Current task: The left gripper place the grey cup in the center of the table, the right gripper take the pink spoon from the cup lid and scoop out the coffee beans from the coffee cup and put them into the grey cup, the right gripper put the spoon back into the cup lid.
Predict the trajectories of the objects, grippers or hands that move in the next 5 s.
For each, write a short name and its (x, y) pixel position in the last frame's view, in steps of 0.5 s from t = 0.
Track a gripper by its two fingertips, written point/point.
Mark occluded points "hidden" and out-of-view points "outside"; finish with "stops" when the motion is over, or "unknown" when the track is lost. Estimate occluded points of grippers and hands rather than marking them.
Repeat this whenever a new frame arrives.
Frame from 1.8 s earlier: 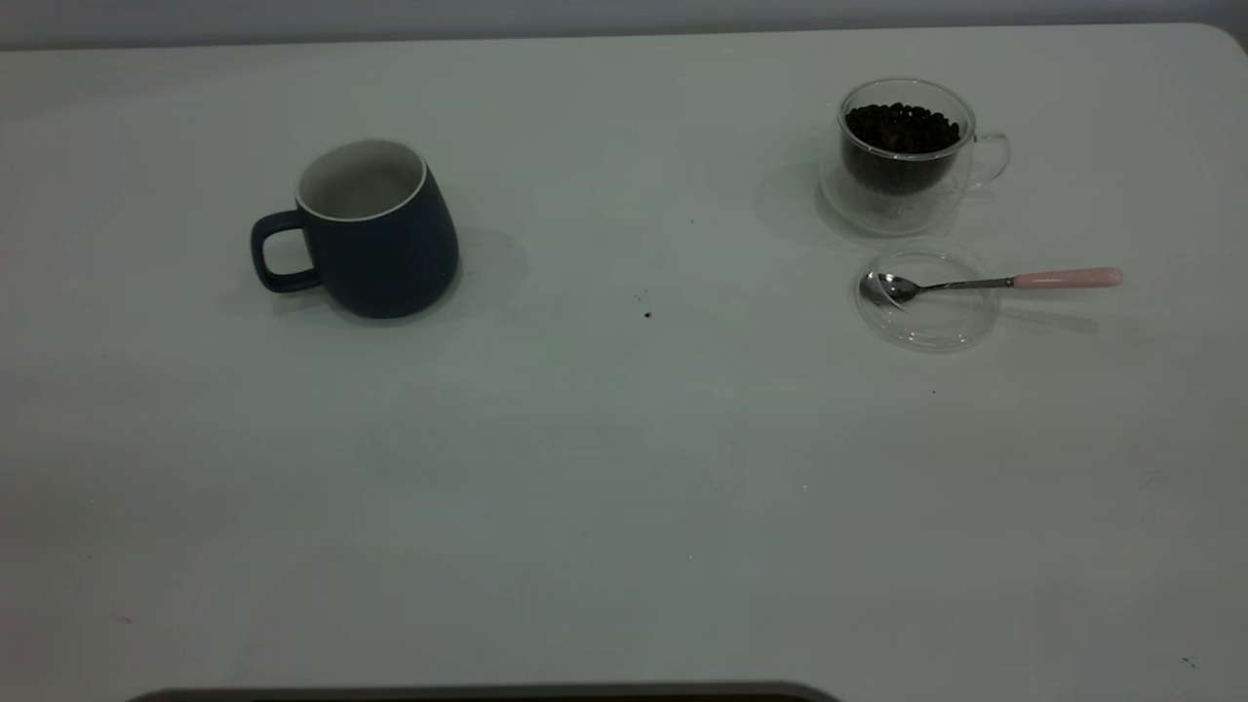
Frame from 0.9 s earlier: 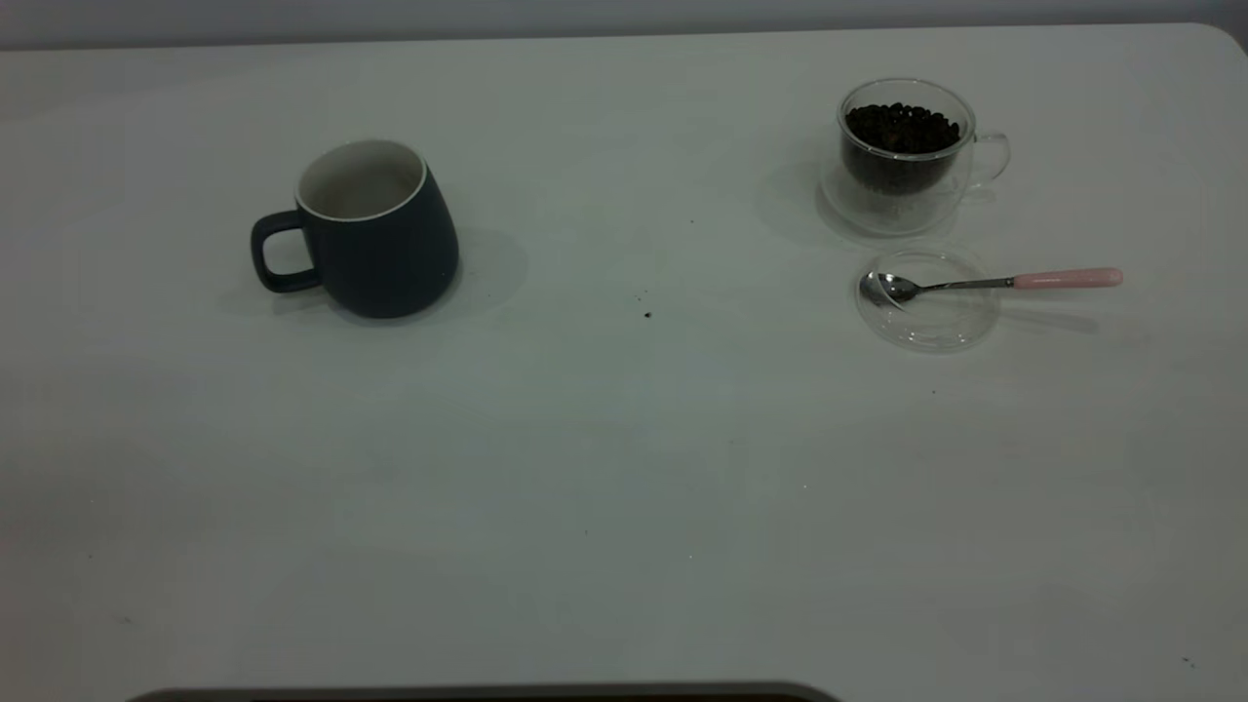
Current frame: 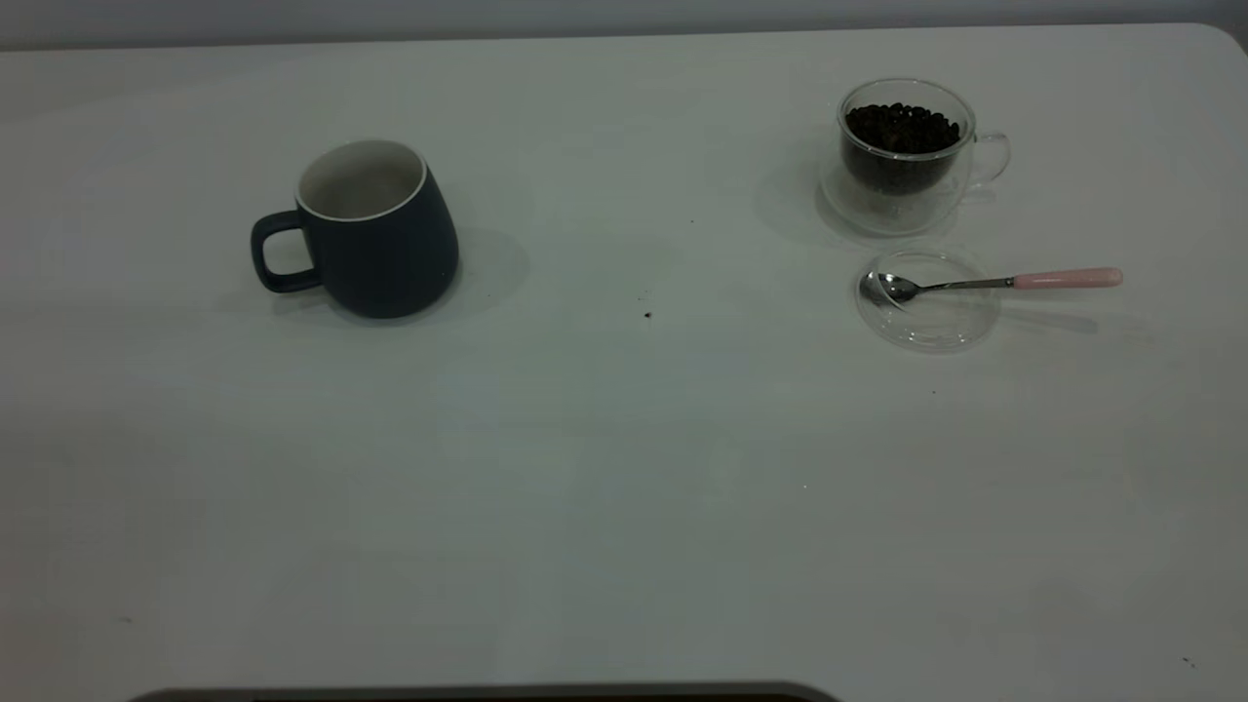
dark grey mug: (369, 228) (369, 228) (369, 228) (369, 228) (369, 228) (374, 227) (440, 218) (537, 207) (574, 207) (589, 207) (589, 207)
robot's left gripper: outside outside outside/(6, 148) (112, 121)/(151, 171) (226, 159)/(232, 214) (287, 209)/(291, 263) (371, 194)/(367, 251) (497, 183)/(497, 241) (446, 150)/(451, 206) outside outside

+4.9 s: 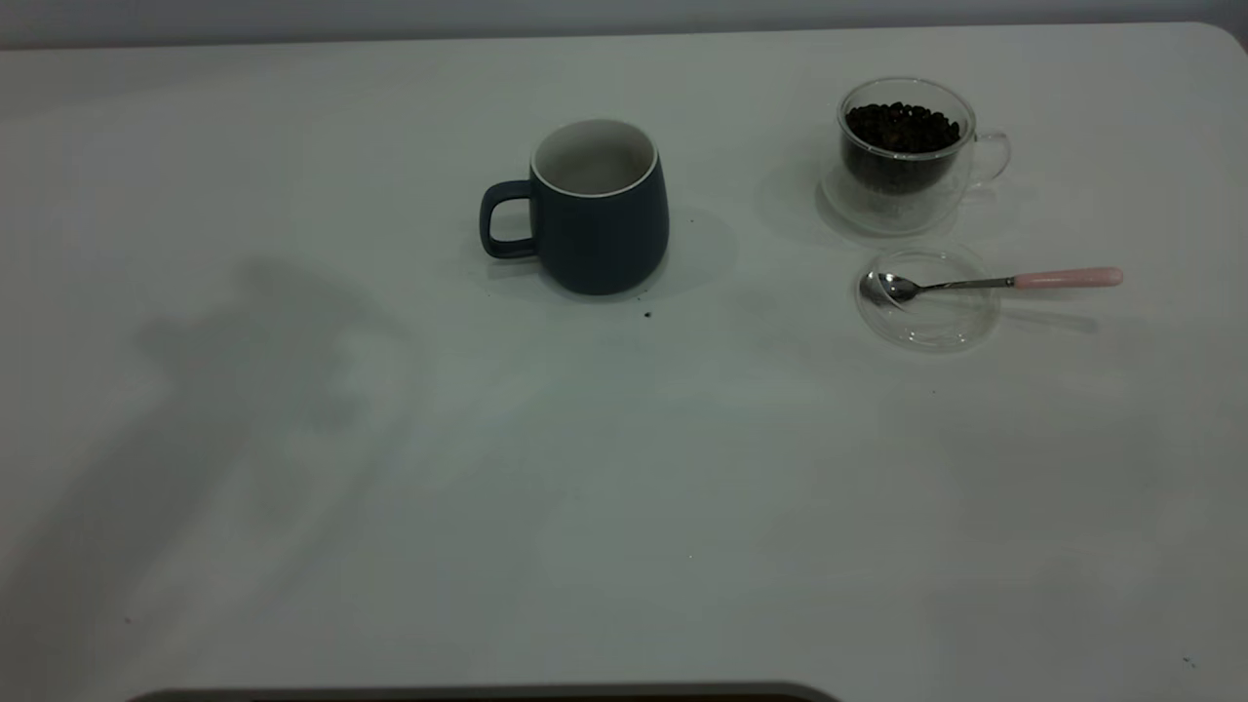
robot's right gripper: outside outside outside outside outside outside outside outside (1192, 132)/outside (1161, 206)/(1200, 250) (1111, 251)/(1133, 302)

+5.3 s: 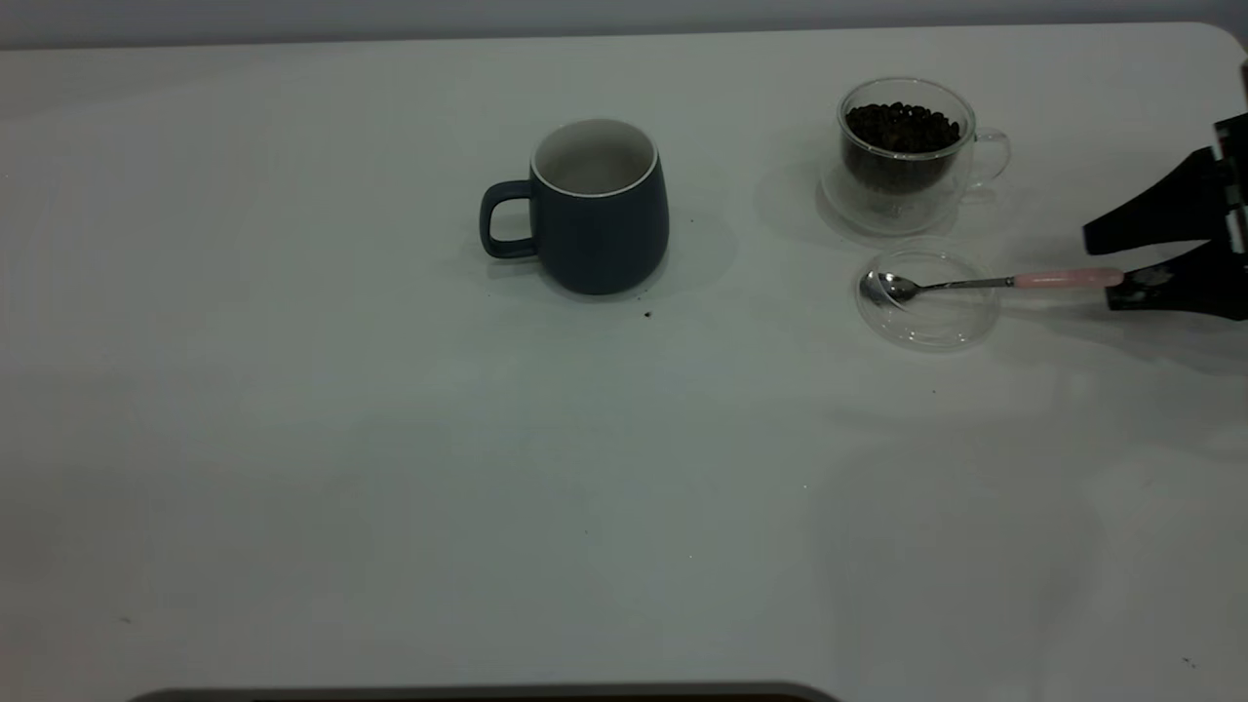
pink-handled spoon: (989, 285) (985, 283) (983, 283) (979, 272) (1039, 156) (1002, 70) (991, 111) (995, 112) (1000, 113) (1019, 105) (1016, 103)
robot's right gripper: (1082, 251)/(1102, 304) (1049, 261)/(1068, 314) (1035, 262)/(1050, 307) (1042, 279)/(1045, 289) (1114, 155)/(1116, 165) (1063, 53)/(1067, 63) (1049, 101)/(1053, 111) (1040, 119)/(1044, 130) (1059, 105)/(1062, 117) (1079, 106)/(1082, 119) (1081, 98)/(1083, 110)

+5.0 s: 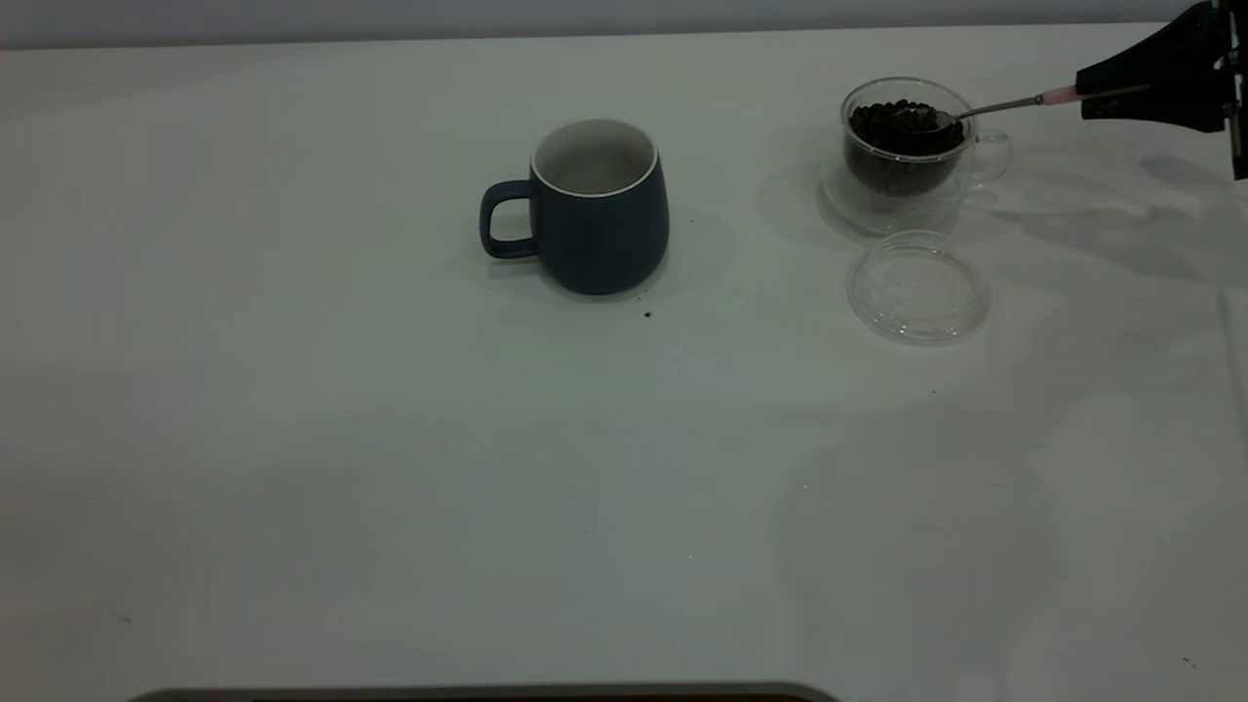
pink-handled spoon: (1016, 103) (1025, 79) (1037, 25) (989, 1) (827, 0) (701, 15) (691, 67) (698, 65) (717, 10) (1032, 95) (1013, 234)
robot's right gripper: (1081, 98)/(1083, 110) (1094, 71)/(1097, 84) (1109, 18)/(1111, 32) outside outside outside/(783, 6) (759, 51)/(765, 61) (761, 29)/(768, 32) outside (1115, 100)/(1120, 107) (1076, 238)/(1082, 245)

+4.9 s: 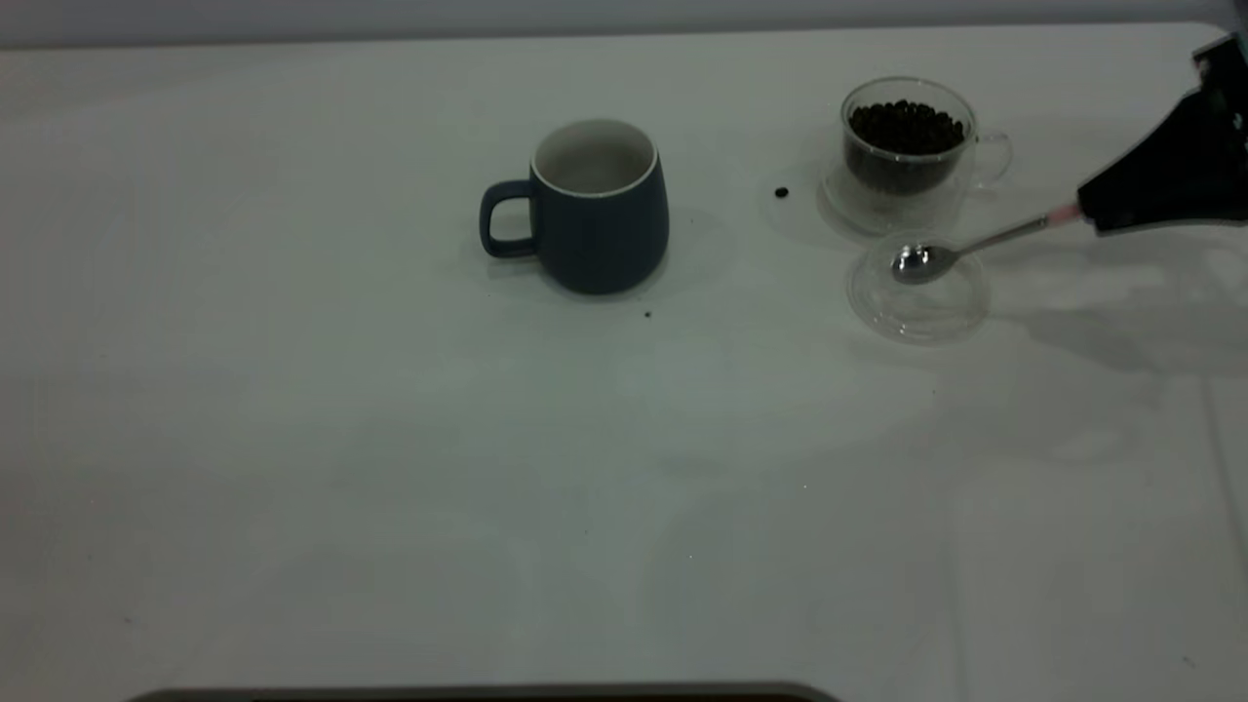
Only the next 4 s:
pink-handled spoon: (1018, 230) (988, 254) (979, 263) (979, 280) (969, 271) stops
robot's right gripper: (1083, 219)/(1088, 226) (1050, 246)/(1055, 253) (1039, 260)/(1046, 270) (1029, 259)/(1057, 290) (1002, 206)/(1046, 225) (1085, 18)/(1149, 37) outside outside outside

